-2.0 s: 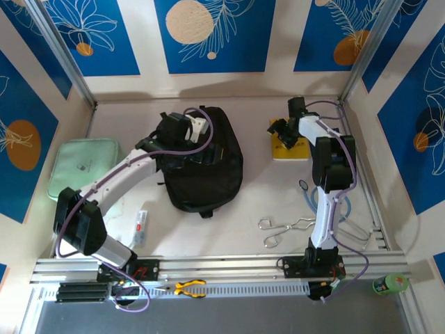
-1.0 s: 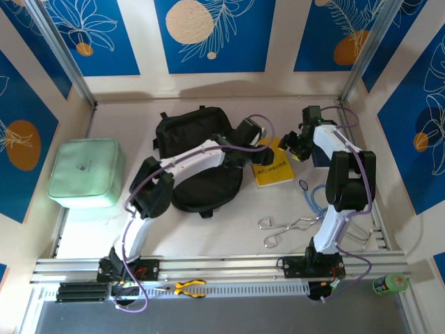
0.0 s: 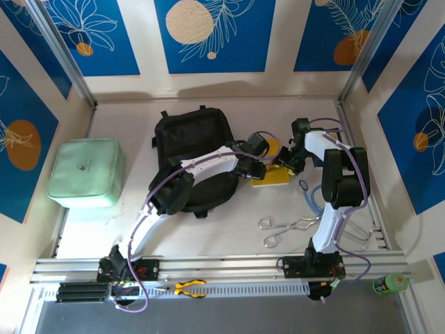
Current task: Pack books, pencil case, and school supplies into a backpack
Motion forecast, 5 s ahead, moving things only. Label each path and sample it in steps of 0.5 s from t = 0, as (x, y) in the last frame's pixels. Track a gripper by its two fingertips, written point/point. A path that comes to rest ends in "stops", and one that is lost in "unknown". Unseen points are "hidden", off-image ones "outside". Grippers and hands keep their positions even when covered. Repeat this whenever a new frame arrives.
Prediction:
yellow book: (269, 162) (268, 160) (268, 159) (279, 141) (246, 131) (234, 133) (226, 135) (216, 134) (190, 120) (191, 114) (205, 119)
robot's left gripper: (232, 161)/(243, 164) (233, 162)/(242, 165) (231, 159)/(242, 164) (208, 127)/(228, 128) (193, 140)/(213, 131) (205, 128)/(215, 120) (204, 125)/(207, 122) (184, 126)/(185, 125) (159, 117)/(160, 115) (160, 112)/(160, 110) (159, 116)/(160, 113)
robot's right gripper: (282, 167)/(293, 172) (281, 162)/(290, 166) (288, 164)/(289, 164) (294, 143)/(295, 143) (264, 129)/(265, 129) (250, 133)/(251, 133) (252, 137)/(252, 137) (245, 137)/(252, 147) (214, 131)/(220, 148) (207, 118)/(208, 134) (210, 121)/(210, 123)

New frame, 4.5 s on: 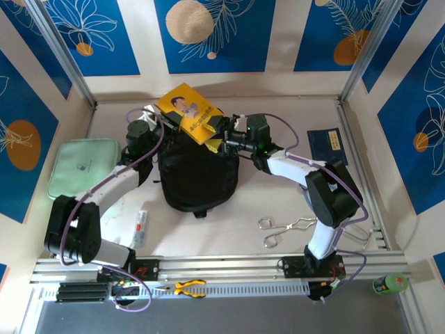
yellow book: (190, 113) (204, 119) (218, 124) (232, 129) (253, 131) (275, 134) (288, 136) (288, 137) stops
black backpack: (197, 159) (197, 159) (197, 159) (197, 159) (204, 154) (211, 149) (215, 146) stops
robot's left gripper: (160, 113)/(161, 111) (159, 115)/(160, 112) (142, 146)/(158, 133) (163, 175)/(181, 170) (196, 161)/(213, 159) (194, 156)/(211, 168) (201, 159)/(208, 175) (201, 160)/(206, 176) (202, 162)/(207, 178) (203, 166)/(206, 178) (204, 169)/(205, 173)
robot's right gripper: (207, 118)/(208, 135) (209, 121)/(209, 123) (227, 132)/(227, 134) (246, 132)/(247, 134) (268, 133)/(269, 135) (296, 135)/(298, 137) (300, 142)/(301, 144) (300, 143)/(301, 146) stops

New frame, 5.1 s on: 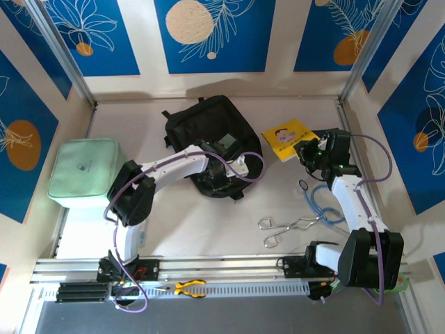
yellow book: (291, 140) (285, 149) (279, 158) (261, 156) (241, 153) (222, 150) hidden hidden hidden hidden hidden
dark blue book: (327, 148) (327, 148) (327, 148) (327, 148) (327, 148) (327, 148) (327, 148) (327, 148) (326, 148) (311, 148) (275, 161)
black backpack: (215, 146) (216, 146) (217, 147) (217, 146) (218, 146) (218, 146) (216, 149) (213, 153) (211, 156) stops
robot's left gripper: (204, 169)/(205, 171) (197, 145)/(198, 145) (193, 131)/(193, 132) (196, 130)/(196, 130) (196, 129)/(196, 129) (195, 129)/(195, 129) (191, 136)/(191, 137) (156, 139)/(176, 148) (151, 141)/(178, 152) (166, 140)/(191, 148) (181, 139)/(205, 147)
robot's right gripper: (302, 146)/(303, 148) (311, 148)/(312, 150) (294, 162)/(295, 164) (266, 162)/(267, 164) (246, 151)/(247, 153) (238, 152)/(242, 158) (277, 141)/(286, 154) (303, 136)/(314, 148) (317, 144)/(329, 158) (304, 141)/(315, 154) (262, 153)/(273, 165)

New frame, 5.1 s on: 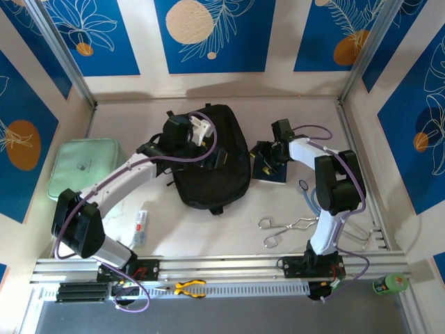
dark blue book: (270, 163) (270, 163) (270, 163) (270, 163) (268, 163) (267, 163) (273, 154) (280, 143) (251, 137) (235, 139) (228, 137)
robot's left gripper: (182, 139)/(206, 147) (193, 135)/(216, 143) (237, 147)/(247, 151) (245, 159)/(250, 161) (243, 164)/(247, 166) (243, 164)/(247, 166) (243, 163)/(251, 166) (221, 128)/(240, 128) (200, 143)/(216, 134) (208, 133)/(216, 126) (203, 127)/(204, 126)
robot's right gripper: (259, 155)/(270, 167) (281, 148)/(293, 156) (289, 163)/(297, 166) (288, 166)/(294, 169) (286, 165)/(292, 168) (289, 164)/(290, 164) (294, 161)/(294, 161) (299, 141)/(300, 142) (272, 132)/(272, 132) (255, 134)/(255, 134) (253, 132)/(259, 139)

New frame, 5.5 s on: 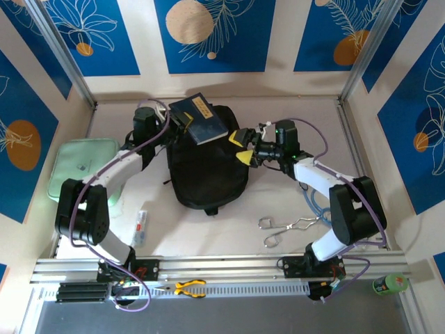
dark blue book: (199, 119) (206, 112) (223, 116) (241, 121) (258, 125) (277, 129) (288, 133) (289, 135) (289, 138) (295, 142) (283, 151)
black backpack: (207, 157) (207, 157) (207, 157) (207, 157) (208, 155) (213, 150) (216, 147) stops
robot's left gripper: (172, 116)/(172, 114) (179, 110)/(180, 108) (182, 113)/(183, 107) (165, 154)/(179, 144) (194, 163)/(209, 159) (208, 154)/(223, 152) (190, 147)/(210, 162) (201, 168)/(207, 181) (203, 172)/(204, 175) (200, 165)/(201, 166) (192, 140)/(193, 141)
robot's right gripper: (234, 134)/(241, 150) (229, 118)/(229, 134) (225, 120)/(225, 122) (247, 127)/(248, 129) (272, 133)/(273, 134) (287, 137)/(288, 139) (298, 142)/(299, 144) (298, 144)/(299, 145) (299, 144)/(300, 146) (308, 148)/(309, 150) (290, 159)/(291, 161)

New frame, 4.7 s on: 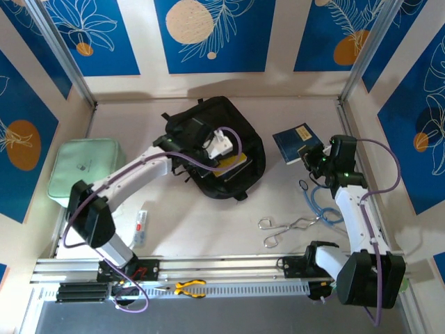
dark blue book: (298, 143) (271, 158) (249, 161) (237, 155) (226, 149) hidden hidden hidden hidden hidden hidden
robot's left gripper: (193, 152)/(193, 152) (194, 138)/(194, 138) (196, 138)/(197, 139) (196, 140)/(197, 140) (196, 142)/(196, 142) (196, 146)/(198, 147) (187, 144)/(206, 151) (152, 155)/(164, 149) (164, 155)/(169, 149) (165, 152)/(168, 148) (168, 148)/(171, 145)
robot's right gripper: (307, 151)/(308, 153) (285, 163)/(287, 164) (261, 164)/(262, 166) (238, 156)/(239, 158) (224, 149)/(227, 155) (246, 158)/(252, 168) (270, 158)/(282, 171) (259, 163)/(272, 174) (259, 168)/(270, 176) (258, 166)/(267, 172) (258, 167)/(266, 173)

